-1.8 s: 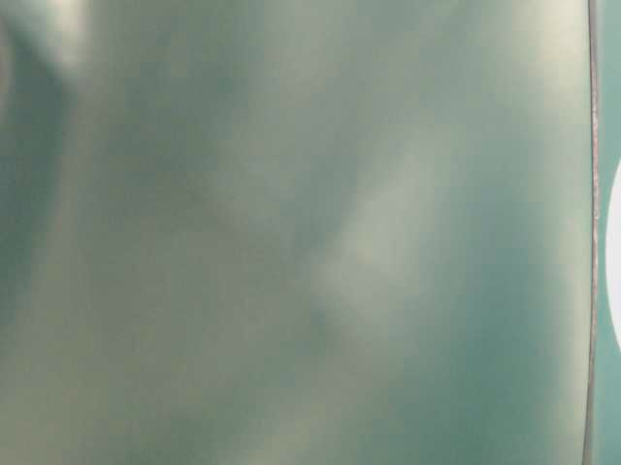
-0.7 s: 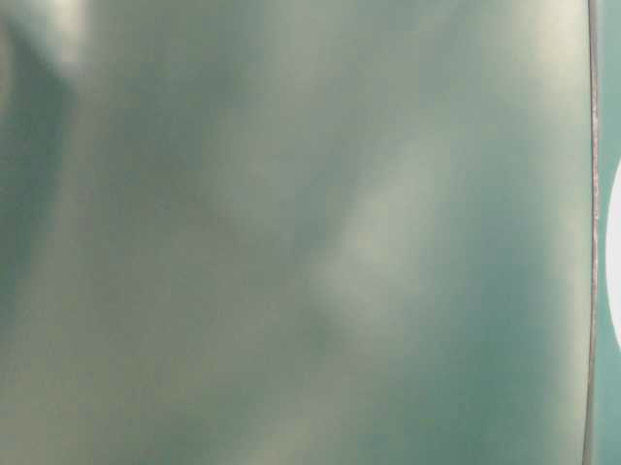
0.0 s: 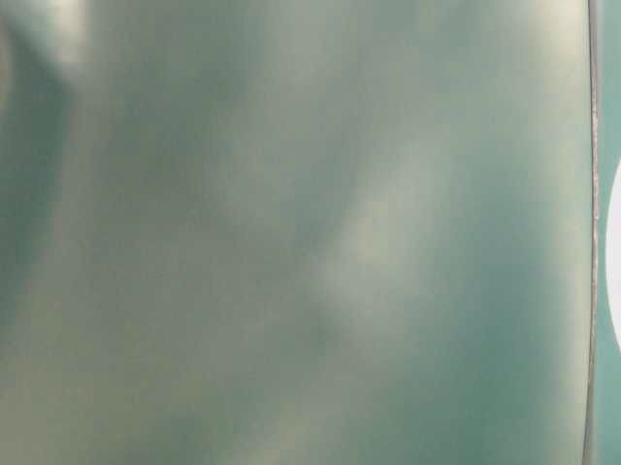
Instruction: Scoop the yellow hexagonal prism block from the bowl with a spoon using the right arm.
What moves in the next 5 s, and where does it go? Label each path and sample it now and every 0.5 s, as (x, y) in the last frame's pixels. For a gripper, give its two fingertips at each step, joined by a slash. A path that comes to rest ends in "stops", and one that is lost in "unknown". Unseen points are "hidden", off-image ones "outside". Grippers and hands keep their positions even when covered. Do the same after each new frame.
red spoon: hidden (605, 70) (585, 95) (583, 121) (592, 131) (596, 114) (612, 136) (604, 169) (595, 203) (535, 222) (473, 240)
black robot gripper: outside outside (546, 74)/(549, 71) (567, 109)/(570, 105) (608, 137)/(611, 133) outside outside outside outside outside outside

